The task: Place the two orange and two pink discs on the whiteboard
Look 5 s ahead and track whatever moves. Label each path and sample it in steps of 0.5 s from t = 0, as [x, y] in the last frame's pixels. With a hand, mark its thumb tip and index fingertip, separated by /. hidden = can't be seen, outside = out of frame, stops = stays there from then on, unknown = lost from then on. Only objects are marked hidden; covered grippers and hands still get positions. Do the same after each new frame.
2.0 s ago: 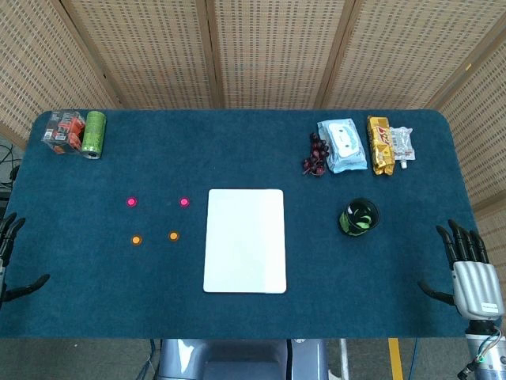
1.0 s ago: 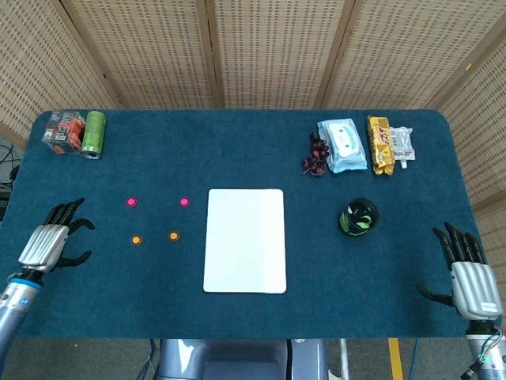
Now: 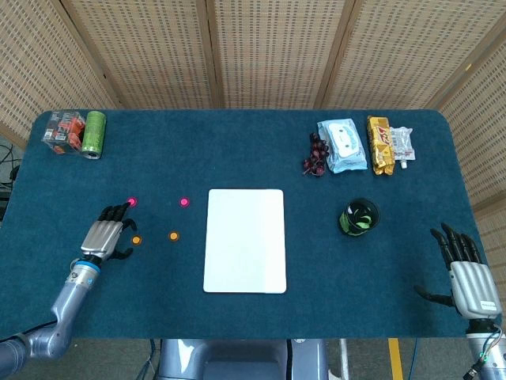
orange disc: [137, 240] [137, 240] [138, 239] [146, 236] [185, 240] [230, 268] [241, 275] stops
left robot hand: [131, 249]/[135, 230] [133, 247]/[136, 231] [135, 245]/[137, 233] [144, 242]/[146, 229] [180, 246]/[184, 233] [225, 274]/[232, 261] [236, 277]/[255, 249] [202, 256]/[216, 230] [170, 245]/[179, 223] [165, 244]/[172, 225] [169, 244]/[175, 227]

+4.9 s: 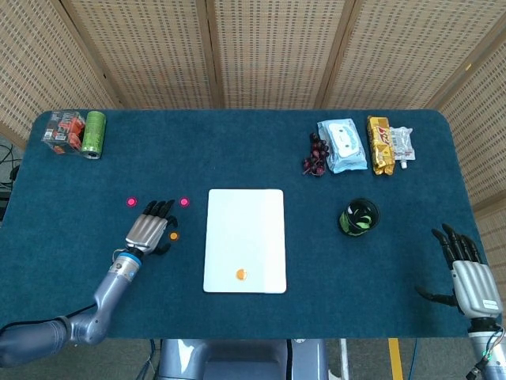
orange disc: [174, 236] [173, 237] [183, 243] [204, 259] [217, 273] stops
left robot hand: [169, 244]/[176, 226] [170, 244]/[175, 230] [180, 249]/[184, 237] [200, 265]/[207, 253] [213, 279]/[220, 267] [212, 280]/[224, 260] [201, 262]/[214, 237] [170, 224]/[178, 198] [176, 213]/[181, 194] [182, 210]/[187, 193] [183, 209]/[185, 197]

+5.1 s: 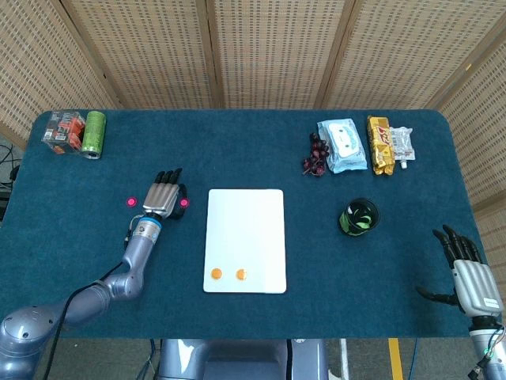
pink disc: [184, 203] [187, 205] [210, 214] [239, 236] [241, 245] [236, 246] stops
left robot hand: [183, 209]/[185, 197] [185, 211]/[188, 199] [208, 221]/[212, 206] [236, 243]/[242, 230] [238, 251]/[244, 239] [233, 252]/[240, 239] [219, 242]/[232, 215] [160, 220]/[166, 196] [126, 208]/[130, 187] [127, 211]/[130, 192] [130, 209]/[131, 194]

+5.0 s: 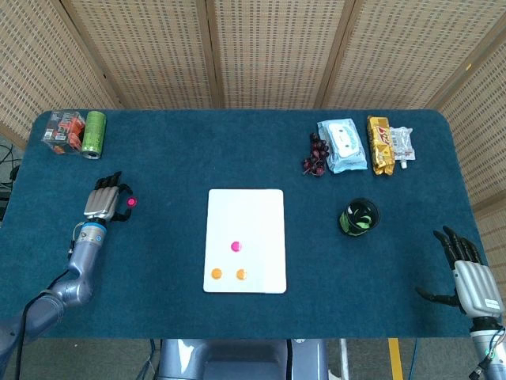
pink disc: [132, 202] [133, 203] [140, 199] [171, 214] [202, 241] [208, 247] [211, 246] stops
left robot hand: [130, 209]/[131, 194] [131, 209]/[131, 197] [138, 206]/[138, 193] [168, 220]/[171, 207] [198, 246]/[204, 234] [204, 253]/[210, 241] [207, 251]/[212, 239] [208, 250]/[213, 239] [209, 249]/[217, 231] [186, 243]/[196, 206] [151, 234]/[156, 182]

